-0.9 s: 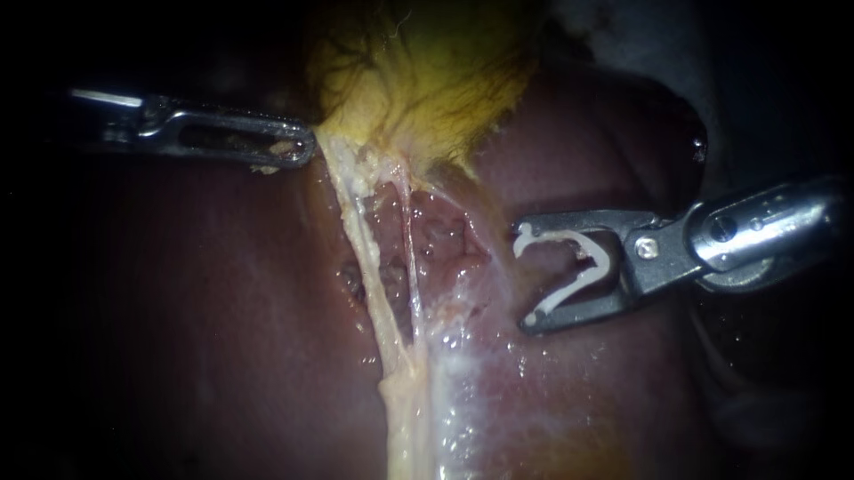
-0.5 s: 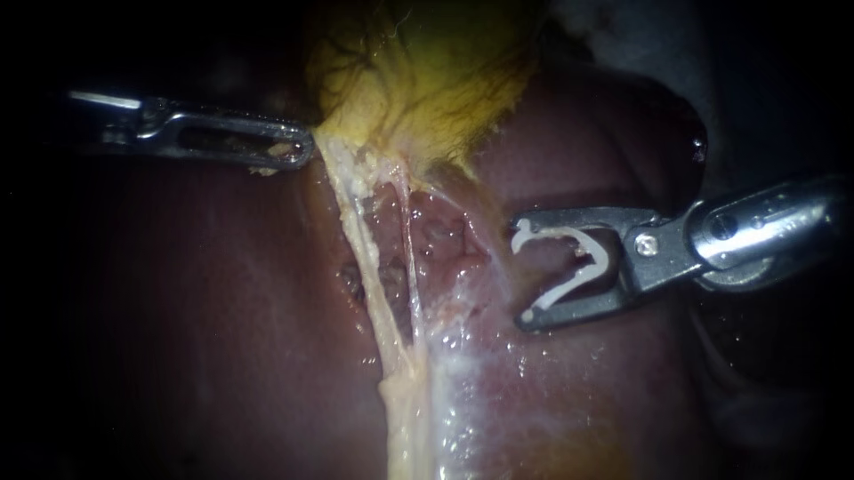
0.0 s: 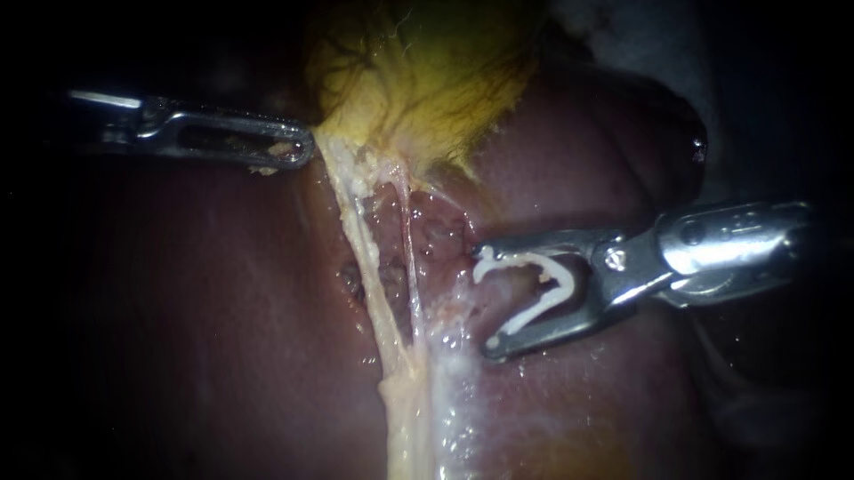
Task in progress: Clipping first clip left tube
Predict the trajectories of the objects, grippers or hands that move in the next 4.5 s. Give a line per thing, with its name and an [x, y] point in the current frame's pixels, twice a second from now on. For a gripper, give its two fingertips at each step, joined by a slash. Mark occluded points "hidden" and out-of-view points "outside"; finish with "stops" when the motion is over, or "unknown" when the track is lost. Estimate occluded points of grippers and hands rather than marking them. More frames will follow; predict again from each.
white surgical clip: [526, 292] [463, 313] [448, 313] [436, 311] [427, 317] [406, 325] [395, 340] [391, 348] [382, 360] [371, 372]
right gripper: [476, 251]/[486, 351] [422, 276]/[427, 368] [411, 280]/[414, 365] [402, 281]/[403, 360] [392, 295]/[402, 365] [367, 323]/[387, 375] [354, 332]/[388, 388] [347, 339]/[378, 397] [338, 350]/[369, 410] [328, 361]/[357, 421]

